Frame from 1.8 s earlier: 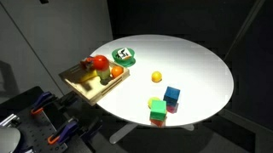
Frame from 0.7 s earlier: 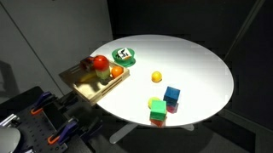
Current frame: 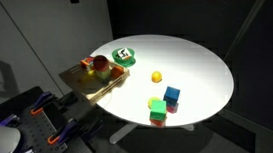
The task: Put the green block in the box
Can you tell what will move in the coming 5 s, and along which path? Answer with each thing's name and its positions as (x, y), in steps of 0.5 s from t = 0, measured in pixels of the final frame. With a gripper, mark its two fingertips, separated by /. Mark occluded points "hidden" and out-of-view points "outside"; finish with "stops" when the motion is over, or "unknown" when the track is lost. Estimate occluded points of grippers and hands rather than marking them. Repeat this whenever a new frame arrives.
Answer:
gripper: (75, 4)/outside (86, 17)/(84, 9) (102, 29)/(97, 19) (123, 37)/(112, 26) (131, 37)/(116, 26) (131, 38)/(116, 27) (136, 47)/(122, 35) (154, 65)/(137, 51) (161, 83)/(143, 66) (166, 96)/(149, 78) (173, 99)/(154, 82)

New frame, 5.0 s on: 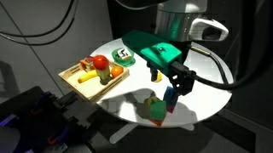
green block: (158, 110) (158, 110) (158, 110) (158, 110) (158, 110) (158, 110) (158, 110) (158, 110) (157, 111) (155, 106) (150, 96)
gripper: (173, 99)/(154, 82) (171, 99)/(152, 83) (171, 99)/(152, 83) (167, 99)/(149, 85) (167, 100)/(149, 87) (168, 105)/(149, 92) (169, 111)/(149, 98) (168, 112)/(149, 100) (164, 111)/(152, 103) (164, 107)/(152, 99) (157, 98)/(148, 89)

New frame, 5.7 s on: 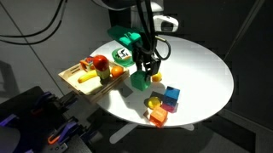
green block: (140, 80) (130, 71) (116, 64) (107, 62) (107, 63) (107, 64) (105, 62) (101, 54) (94, 48) (88, 47) (84, 50)
gripper: (147, 81)/(140, 74) (136, 71)/(129, 65) (123, 64)/(115, 59) (114, 62)/(106, 57) (114, 63)/(106, 58) (114, 63)/(106, 58) (112, 61)/(104, 57) (107, 52)/(99, 49) (101, 47)/(92, 45) (94, 45)/(85, 44) (90, 49)/(81, 48)

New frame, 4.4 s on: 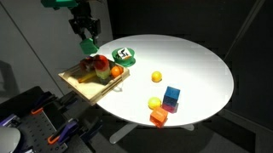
green block: (89, 46) (84, 49) (83, 54) (84, 58) (85, 61) (86, 62) (86, 62) (89, 69) (93, 78) stops
gripper: (95, 45)/(86, 44) (90, 48)/(81, 47) (89, 52)/(80, 52) (89, 57)/(80, 56) (91, 59)/(82, 58) (92, 60)/(83, 59) (92, 59)/(84, 59) (93, 59)/(82, 58) (94, 57)/(81, 56) (94, 49)/(80, 48) (91, 46)/(77, 45)

